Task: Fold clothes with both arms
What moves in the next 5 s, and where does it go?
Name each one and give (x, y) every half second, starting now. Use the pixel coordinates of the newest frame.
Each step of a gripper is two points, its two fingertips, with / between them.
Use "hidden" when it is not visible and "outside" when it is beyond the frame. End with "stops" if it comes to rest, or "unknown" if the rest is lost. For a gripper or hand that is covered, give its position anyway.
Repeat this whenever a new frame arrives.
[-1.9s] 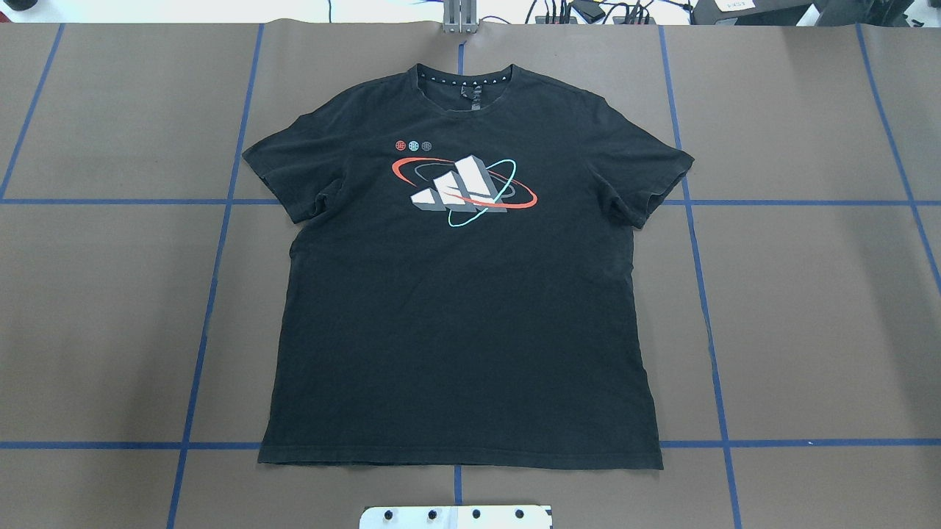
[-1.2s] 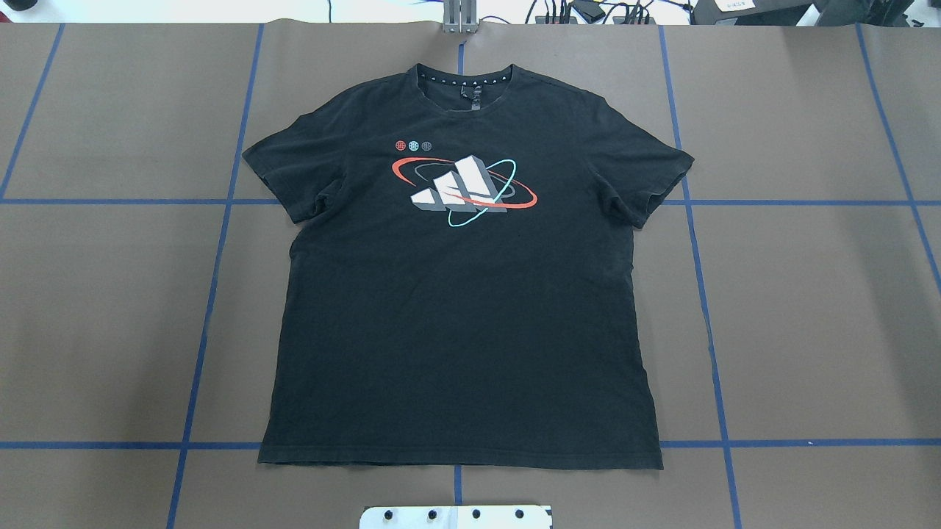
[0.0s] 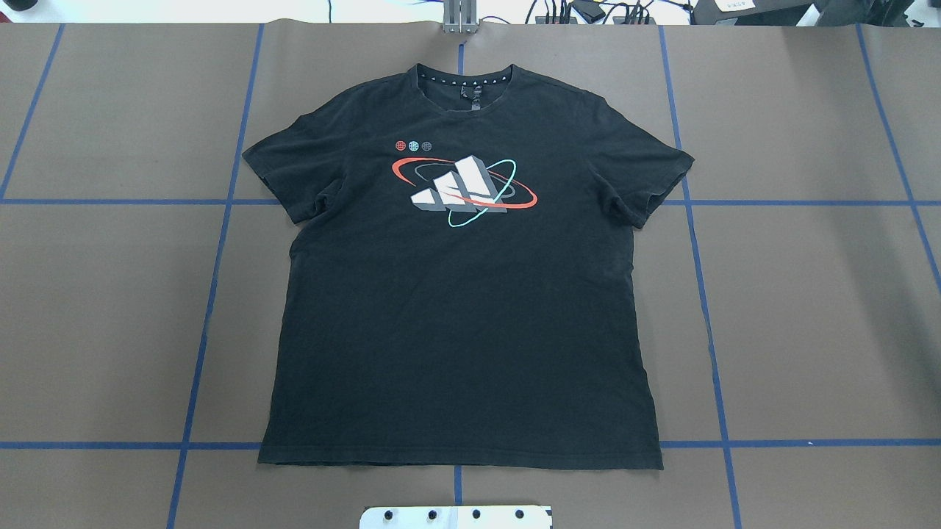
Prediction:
robot's left gripper: outside outside (48, 44)/(97, 67) (157, 87)/(206, 96) (208, 123)/(254, 128) (232, 139)/(266, 143) (241, 142)/(260, 144) stops
robot's right gripper: outside outside (899, 125)/outside (829, 135)/(879, 126) (817, 140)/(867, 132) stops

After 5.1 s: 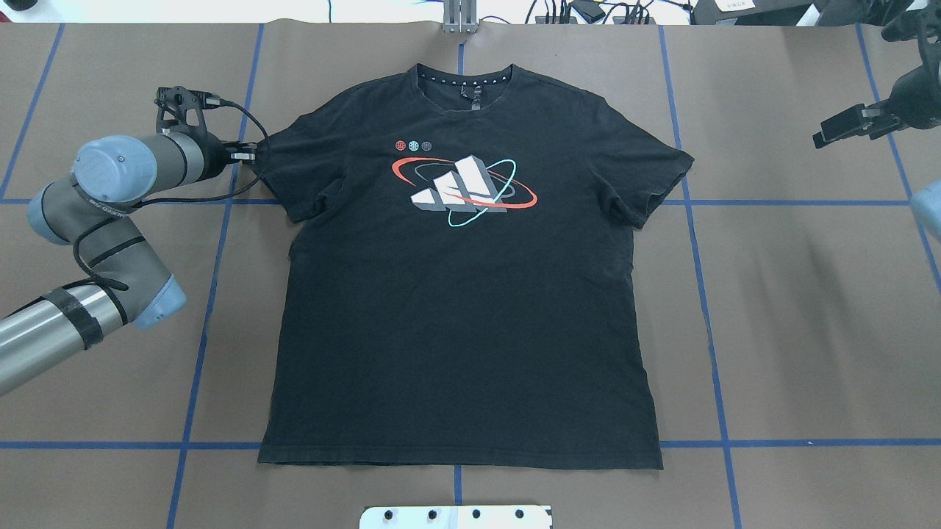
robot's left gripper: (241, 146)/(255, 148) (243, 146)/(255, 148) (250, 145)/(251, 145) (267, 130)/(267, 130) (321, 112)/(321, 112) (394, 131)/(394, 131) (414, 134)/(414, 134) (399, 136)/(433, 127) (392, 135)/(438, 123) stops
robot's right gripper: (817, 142)/(868, 133) (818, 142)/(870, 133) (819, 142)/(870, 133) (818, 142)/(869, 133) (818, 141)/(869, 133) (818, 141)/(869, 133) (817, 142)/(868, 134) (766, 134)/(817, 129) (679, 135)/(726, 134) (672, 150)/(711, 150) (669, 161)/(697, 161)

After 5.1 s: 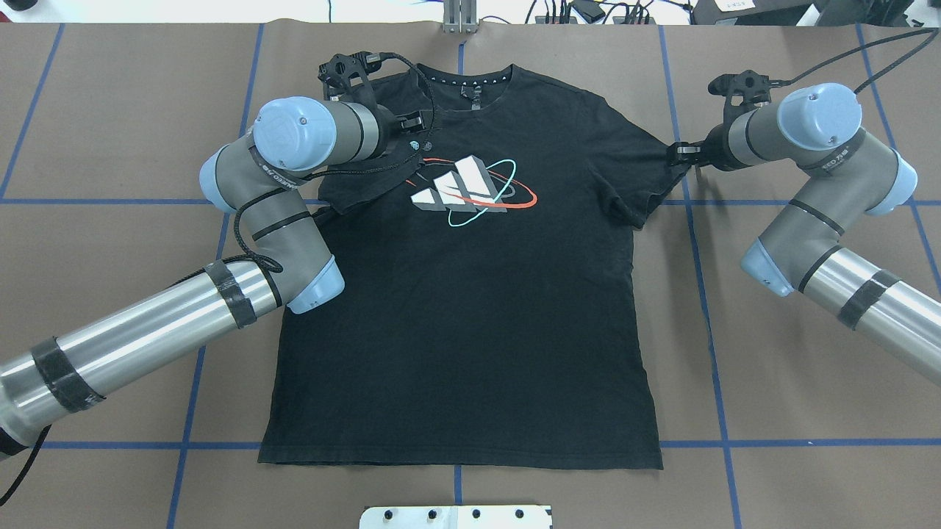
robot's left gripper: (389, 135)/(435, 123) (386, 136)/(432, 125) (378, 127)/(424, 122) (368, 129)/(414, 126) (367, 130)/(414, 126) (368, 130)/(414, 126) (365, 130)/(412, 127) (317, 177)/(363, 175) (286, 299)/(336, 299) (259, 400)/(311, 398) (258, 442)/(310, 440)
robot's right gripper: (671, 162)/(696, 162) (680, 159)/(681, 159) (655, 136)/(655, 136) (577, 123)/(577, 123) (528, 119)/(528, 119) (512, 120)/(519, 121) (501, 123)/(548, 130) (580, 190)/(634, 197) (633, 284)/(690, 289) (650, 337)/(711, 341) (651, 342)/(712, 346)

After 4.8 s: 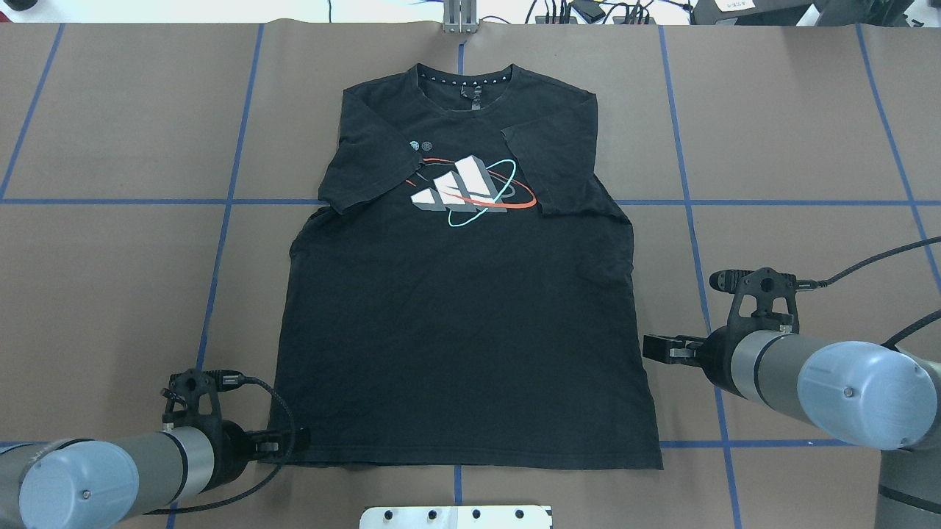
robot's left gripper: (256, 434)/(309, 432) (265, 448)/(308, 446) (287, 446)/(292, 445) (289, 443)/(291, 443) (294, 442)/(296, 441) (297, 439)/(299, 439) stops
robot's right gripper: (652, 342)/(712, 346) (650, 343)/(711, 346) (648, 343)/(709, 347) (639, 365)/(699, 371) (643, 407)/(702, 415) (638, 435)/(684, 442) (645, 454)/(674, 457) (647, 462)/(673, 464) (655, 465)/(659, 465) (653, 465)/(663, 466) (650, 468)/(666, 469)

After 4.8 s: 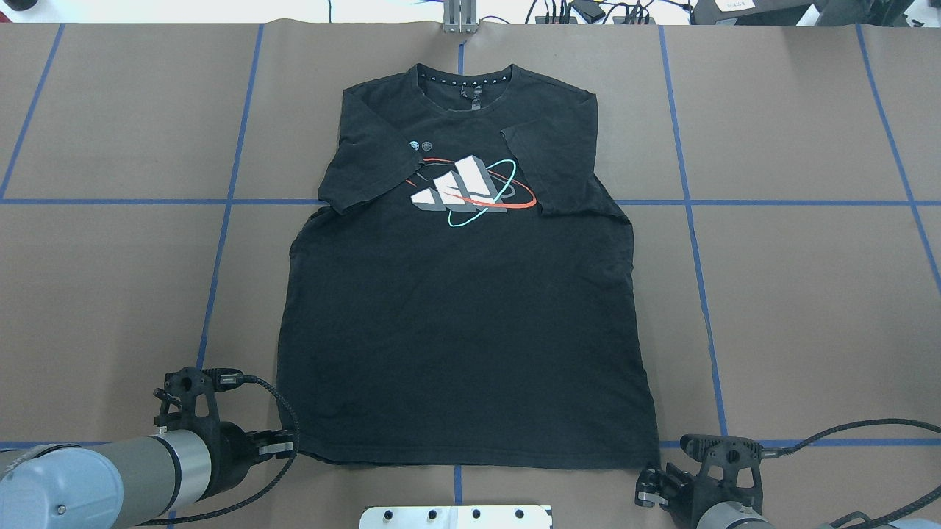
black printed t-shirt: (462, 278) (462, 275) (462, 273) (462, 270) (454, 276) (454, 318) (455, 343) (460, 293) (455, 279) (450, 265) (447, 255)
robot's left gripper: (294, 434)/(296, 434) (294, 433)/(296, 433) (294, 428)/(296, 428) (275, 402)/(277, 402) (229, 410)/(232, 410) (224, 493)/(226, 494) (255, 474)/(258, 475) (285, 320)/(287, 320) (260, 219)/(263, 219) (271, 179)/(273, 179) (291, 166)/(294, 166)
robot's right gripper: (649, 468)/(667, 469) (652, 469)/(663, 470) (658, 446)/(659, 446) (661, 405)/(662, 405) (646, 449)/(646, 449) outside (693, 461)/(693, 461) (702, 368)/(703, 368) (666, 289)/(666, 289) (654, 244)/(654, 244) (625, 202)/(626, 202)

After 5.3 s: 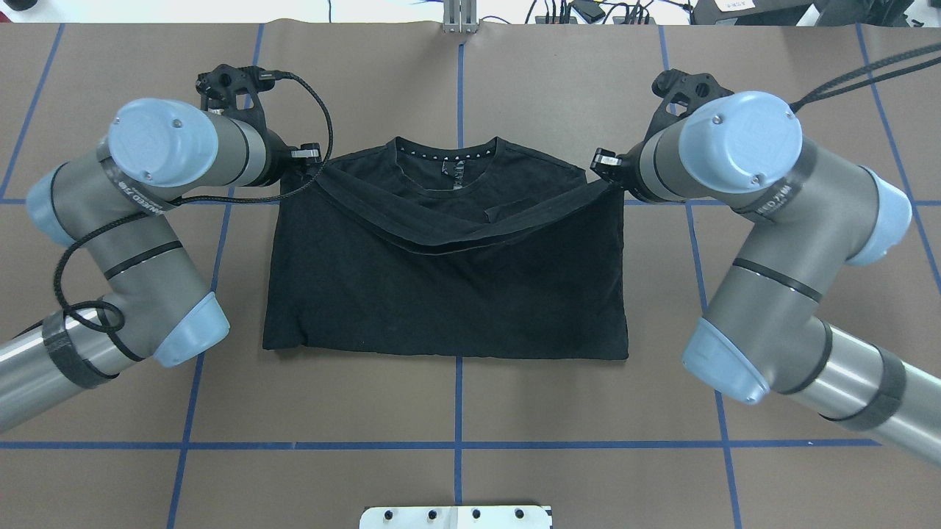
robot's left gripper: (299, 162)/(302, 162) (296, 169)/(298, 169) (299, 165)/(301, 165) (296, 160)/(298, 160) (291, 156)/(294, 156) (290, 157)/(292, 157) (283, 155)/(306, 156) (267, 151)/(319, 158) (242, 179)/(294, 185) (236, 245)/(283, 250) (257, 296)/(303, 302)
robot's right gripper: (618, 182)/(619, 182) (608, 153)/(608, 153) (614, 144)/(615, 144) (620, 149)/(621, 149) (621, 153)/(621, 153) (622, 158)/(623, 158) (620, 158)/(622, 158) (589, 137)/(630, 145) (584, 138)/(642, 148) stops

